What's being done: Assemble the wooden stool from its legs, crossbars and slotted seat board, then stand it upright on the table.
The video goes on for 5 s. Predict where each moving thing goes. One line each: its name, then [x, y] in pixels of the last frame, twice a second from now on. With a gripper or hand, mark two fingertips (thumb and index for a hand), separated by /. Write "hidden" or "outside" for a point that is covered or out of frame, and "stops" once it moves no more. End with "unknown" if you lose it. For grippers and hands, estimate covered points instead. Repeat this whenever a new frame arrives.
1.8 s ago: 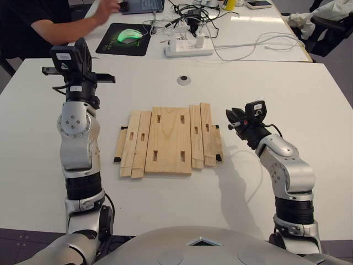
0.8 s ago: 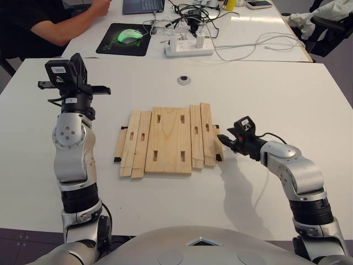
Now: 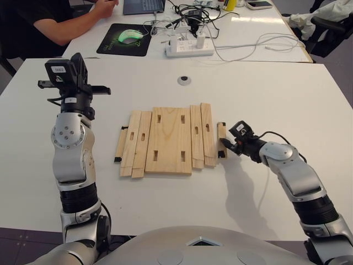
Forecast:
short wooden crossbar with black ends: [222, 140] [225, 139] [227, 137] [228, 135] [227, 120] [204, 65] [182, 71] [176, 80] [174, 83] [171, 84] [148, 93]
left gripper: [78, 52]/[77, 56] [79, 52]/[77, 56] [81, 52]/[80, 56] [78, 49]/[76, 53] [81, 47]/[78, 50] [124, 46]/[119, 48] [170, 48]/[162, 49] [179, 54]/[171, 55] [175, 56]/[169, 55] [170, 58]/[166, 56] [146, 68]/[142, 66]
right gripper: [220, 139]/[229, 134] [223, 133]/[233, 130] [222, 133]/[234, 131] [224, 137]/[234, 135] [224, 124]/[234, 122] [202, 76]/[212, 71] [180, 82]/[191, 75] [173, 89]/[184, 83] [171, 92]/[182, 85] [171, 92]/[181, 85] [194, 88]/[205, 84]

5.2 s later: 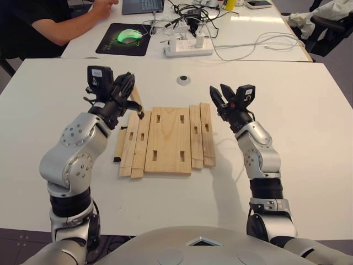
short wooden crossbar with black ends: [135, 98] [120, 116] [121, 122] [122, 124] [121, 123] [119, 122] [120, 123] [123, 125] [124, 127] stops
left gripper: [133, 75]/[129, 72] [115, 96]/[111, 94] [114, 102]/[111, 101] [114, 104]/[110, 104] [113, 103]/[109, 103] [110, 102]/[106, 102] [111, 104]/[107, 104] [116, 106]/[112, 106] [119, 110]/[115, 110] [122, 110]/[118, 110] [124, 111]/[120, 110]
right gripper: [210, 86]/[221, 84] [210, 94]/[220, 92] [206, 96]/[216, 93] [201, 97]/[211, 94] [197, 98]/[207, 95] [193, 100]/[203, 97] [191, 100]/[201, 97] [190, 101]/[199, 98] stops

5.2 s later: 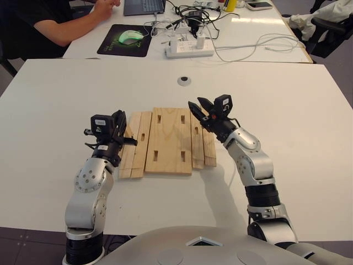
left gripper: [124, 112]/[120, 110] [124, 111]/[120, 110] [124, 113]/[120, 112] [120, 97]/[108, 96] [114, 70]/[89, 67] [112, 63]/[97, 62] [111, 56]/[106, 57] [115, 59]/[112, 61] [120, 65]/[117, 67] [126, 59]/[123, 60] [135, 61]/[132, 62]
right gripper: [188, 101]/[197, 97] [188, 102]/[197, 98] [187, 104]/[196, 100] [185, 107]/[194, 103] [185, 110]/[194, 107] [184, 112]/[193, 108] [183, 114]/[192, 110] [182, 115]/[191, 111] [181, 115]/[190, 111] stops

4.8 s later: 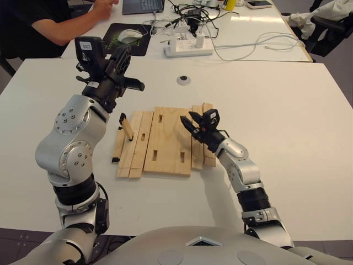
short wooden crossbar with black ends: [127, 127] [127, 127] [127, 127] [128, 128] [127, 128] [127, 128] [126, 127] [125, 127] [126, 125] [128, 123] [127, 102]
short wooden crossbar with black ends: [119, 144] [119, 144] [119, 144] [119, 144] [119, 144] [119, 144] [119, 144] [118, 143] [118, 140] [117, 137] [115, 136]
long slotted wooden leg: [130, 144] [130, 144] [130, 144] [130, 144] [130, 144] [130, 144] [130, 144] [129, 144] [129, 142] [130, 140] [127, 123]
long slotted wooden leg: [197, 137] [197, 137] [197, 137] [197, 137] [197, 137] [197, 137] [197, 137] [197, 137] [198, 138] [202, 139] [205, 140]
long slotted wooden leg: [209, 135] [209, 135] [209, 135] [209, 135] [209, 135] [209, 135] [209, 135] [209, 135] [210, 135] [214, 136] [218, 138]
left gripper: [130, 45]/[126, 46] [144, 86]/[141, 87] [135, 41]/[131, 42] [141, 86]/[137, 86] [121, 60]/[113, 57] [121, 151]/[110, 143] [131, 162]/[120, 154] [130, 168]/[120, 159] [129, 164]/[119, 156] [128, 159]/[118, 153] [122, 137]/[111, 133]
right gripper: [180, 116]/[189, 112] [179, 116]/[188, 112] [180, 116]/[188, 112] [179, 114]/[187, 109] [183, 116]/[191, 113] [194, 120]/[202, 118] [192, 120]/[201, 117] [191, 119]/[200, 117] [191, 119]/[199, 116] [190, 117]/[199, 114] [192, 112]/[200, 110]

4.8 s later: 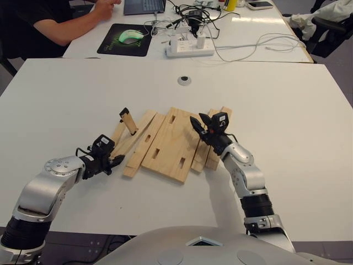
short wooden crossbar with black ends: [129, 121] [124, 72] [137, 47] [152, 26] [170, 22] [173, 30] [175, 37] [178, 44] [177, 49] [181, 72] [181, 99]
long slotted wooden leg: [131, 138] [121, 101] [144, 84] [168, 67] [193, 56] [197, 61] [202, 67] [203, 75] [202, 78] [210, 94] [212, 115]
left gripper: [125, 156]/[115, 151] [118, 109]/[104, 105] [132, 96]/[120, 95] [147, 84]/[136, 86] [160, 79]/[152, 83] [165, 87]/[156, 90] [170, 94]/[161, 97] [172, 100]/[163, 103] [173, 104]/[166, 103] [155, 127]/[145, 121] [144, 144]/[132, 134]
right gripper: [190, 116]/[199, 113] [194, 107]/[202, 104] [197, 96]/[201, 93] [201, 83]/[203, 77] [203, 69]/[215, 52] [203, 68]/[216, 49] [203, 66]/[217, 46] [205, 59]/[213, 50] [205, 62]/[212, 54] [211, 78]/[216, 75] [212, 98]/[213, 100]

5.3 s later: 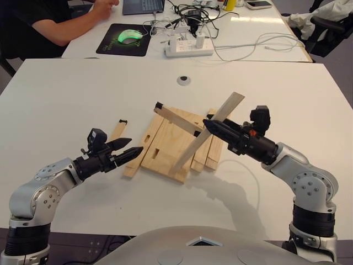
short wooden crossbar with black ends: [178, 120] [178, 123] [173, 130] [167, 137] [164, 138] [164, 129] [170, 118] [176, 112] stops
long slotted wooden leg: [207, 132] [208, 132] [205, 136] [202, 140] [196, 142] [194, 133] [199, 117] [206, 107] stops
wooden seat board with four slots: [175, 144] [175, 144] [174, 143] [173, 142] [172, 141] [173, 133] [175, 123] [177, 118] stops
left gripper: [143, 148]/[132, 139] [146, 149]/[135, 140] [148, 150]/[137, 142] [151, 152]/[139, 143] [153, 153]/[141, 145] [156, 152]/[144, 145] [160, 147]/[148, 139] [163, 140]/[151, 132] [163, 138]/[151, 130] [161, 139]/[148, 131] [159, 141]/[145, 135]
right gripper: [207, 115]/[203, 120] [206, 116]/[201, 124] [200, 123]/[194, 134] [194, 129]/[188, 145] [188, 132]/[181, 147] [187, 123]/[181, 137] [192, 109]/[188, 123] [201, 106]/[198, 120] [218, 98]/[211, 113] [235, 98]/[226, 107] [236, 134]/[227, 137]
human hand on the left: [109, 0]/[114, 1] [109, 0]/[114, 1] [109, 1]/[115, 2] [109, 1]/[116, 2] [109, 6]/[116, 7] [110, 9]/[117, 9] [110, 9]/[117, 9] [108, 5]/[115, 6] [106, 0]/[111, 1] [108, 0]/[113, 1] [109, 0]/[114, 1]

